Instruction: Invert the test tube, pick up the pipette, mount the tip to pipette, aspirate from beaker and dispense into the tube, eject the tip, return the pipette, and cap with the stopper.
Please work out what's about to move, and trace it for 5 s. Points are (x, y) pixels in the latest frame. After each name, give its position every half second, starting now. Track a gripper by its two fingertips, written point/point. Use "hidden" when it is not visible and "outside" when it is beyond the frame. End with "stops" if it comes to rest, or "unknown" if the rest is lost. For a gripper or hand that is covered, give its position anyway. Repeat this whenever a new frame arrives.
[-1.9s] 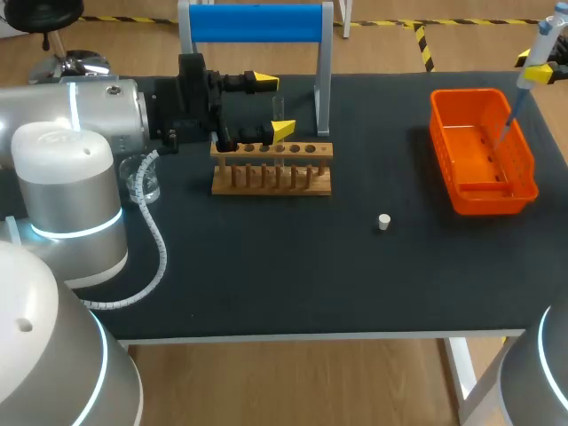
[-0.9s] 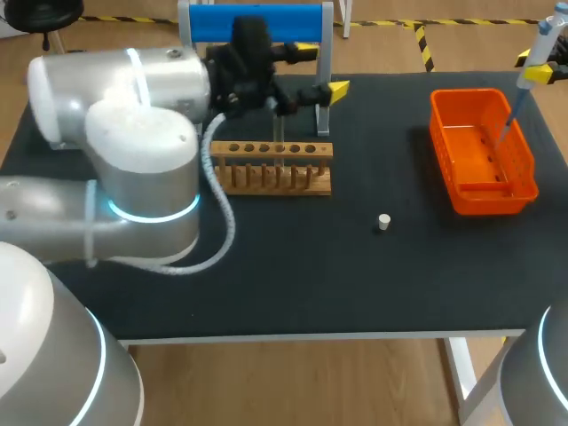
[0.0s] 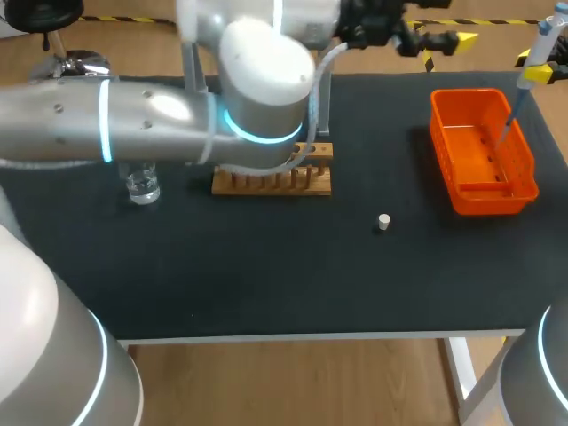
robot's left gripper: (457, 0)/(477, 34) (494, 2)/(506, 22) (500, 12)/(501, 12) (512, 11)/(512, 11) (533, 12)/(533, 12) (546, 14)/(546, 14) (551, 14)/(551, 14) (548, 11)/(548, 11) (553, 12)/(553, 12) (552, 16)/(552, 16) (551, 19)/(551, 19)

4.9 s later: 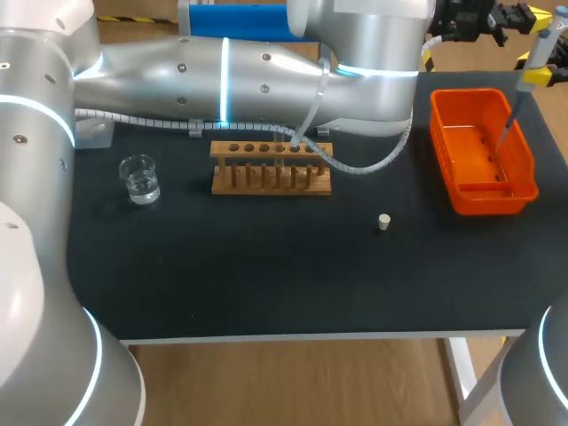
translucent pipette tip: (501, 139) (502, 141) (503, 143) (497, 151) (483, 154) (468, 151) (459, 150) stops
robot's left gripper: (551, 18)/(551, 18) (551, 20)/(551, 20) (549, 24)/(549, 24) (548, 28)/(548, 28) (547, 31)/(547, 31) (546, 16)/(547, 17) outside/(548, 11) outside/(512, 22) (437, 9)/(454, 45) (387, 44)/(406, 79) (361, 59)/(380, 93)

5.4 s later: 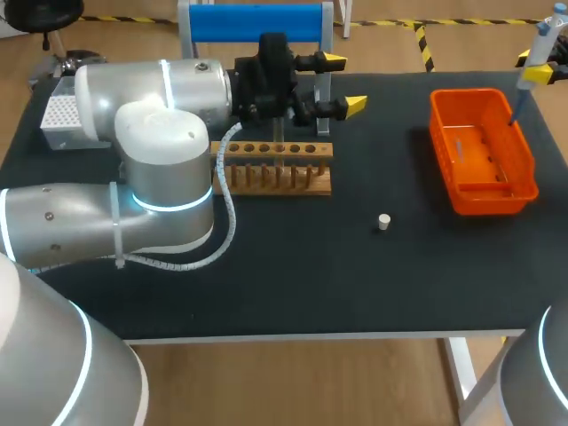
grey and blue pipette: (536, 65) (536, 65) (520, 70) (504, 74) (488, 79) (438, 90) (391, 101) (365, 103) (351, 98) (344, 96) (341, 97)
robot's left gripper: (348, 64)/(366, 98) (344, 66)/(362, 99) (344, 67)/(362, 101) (344, 67)/(361, 101) (343, 67)/(361, 101) (343, 68)/(361, 101) (343, 68)/(361, 101) (343, 68)/(361, 101) (343, 68)/(361, 101) (344, 68)/(361, 100) (348, 77)/(354, 88)
robot's right gripper: (522, 71)/(516, 63) (522, 71)/(516, 63) (522, 71)/(516, 63) (512, 77)/(506, 69) (473, 90)/(466, 81) (420, 104)/(414, 95) (373, 116)/(367, 106) (346, 118)/(341, 109) (332, 110)/(328, 100) (326, 108)/(322, 99) (323, 110)/(319, 101)

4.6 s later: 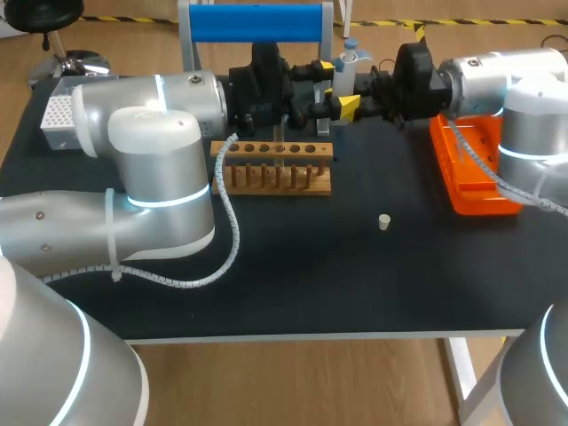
grey and blue pipette: (343, 96) (341, 98) (342, 100) (342, 100) (342, 100) (342, 100) (342, 100) (342, 100) (342, 100) (332, 100) (280, 98)
robot's left gripper: (345, 71)/(359, 97) (349, 78)/(354, 87) (350, 79)/(355, 88) (350, 79)/(355, 88) (350, 79)/(355, 88) (350, 79)/(355, 88) (350, 79)/(355, 88) (350, 79)/(355, 88) (350, 79)/(355, 88) (348, 79)/(353, 88) (280, 78)/(288, 85)
robot's right gripper: (325, 109)/(321, 99) (323, 111)/(319, 101) (331, 119)/(320, 95) (378, 108)/(364, 76) (360, 75)/(357, 52) (318, 45)/(320, 19) (301, 32)/(307, 6) stops

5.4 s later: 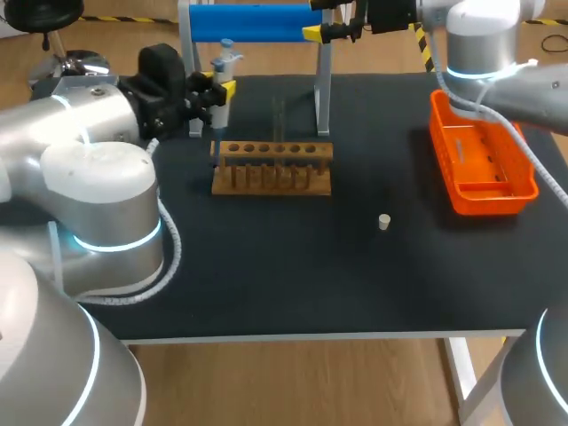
grey and blue pipette: (221, 99) (198, 74) (185, 53) (189, 42) (195, 35) (201, 30) (207, 24) hidden hidden hidden hidden
robot's left gripper: (224, 78)/(234, 83) (195, 51)/(205, 57) (182, 28)/(192, 33) (189, 20)/(200, 24) (194, 15)/(205, 17) (200, 12)/(211, 13) (204, 13)/(215, 14) (207, 18)/(218, 19) (208, 26)/(221, 28) (196, 19)/(237, 23) (212, 8)/(253, 18)

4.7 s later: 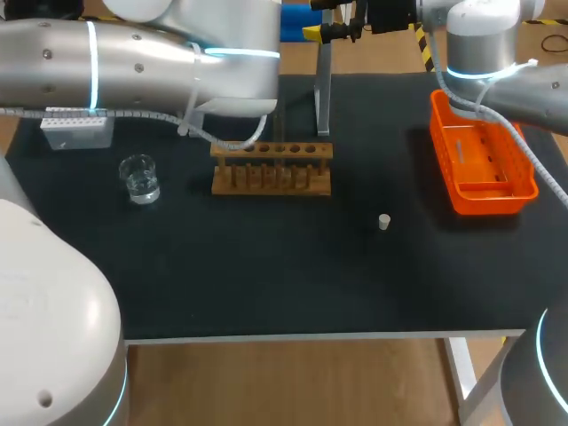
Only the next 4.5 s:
robot's left gripper: (201, 16)/(242, 20) (220, 8)/(261, 22) (234, 26)/(264, 53) (242, 57)/(260, 87) (254, 71)/(268, 99) (264, 79)/(275, 108) (280, 90)/(289, 119) (287, 100)/(297, 129) (290, 103)/(299, 133) (291, 107)/(299, 136)

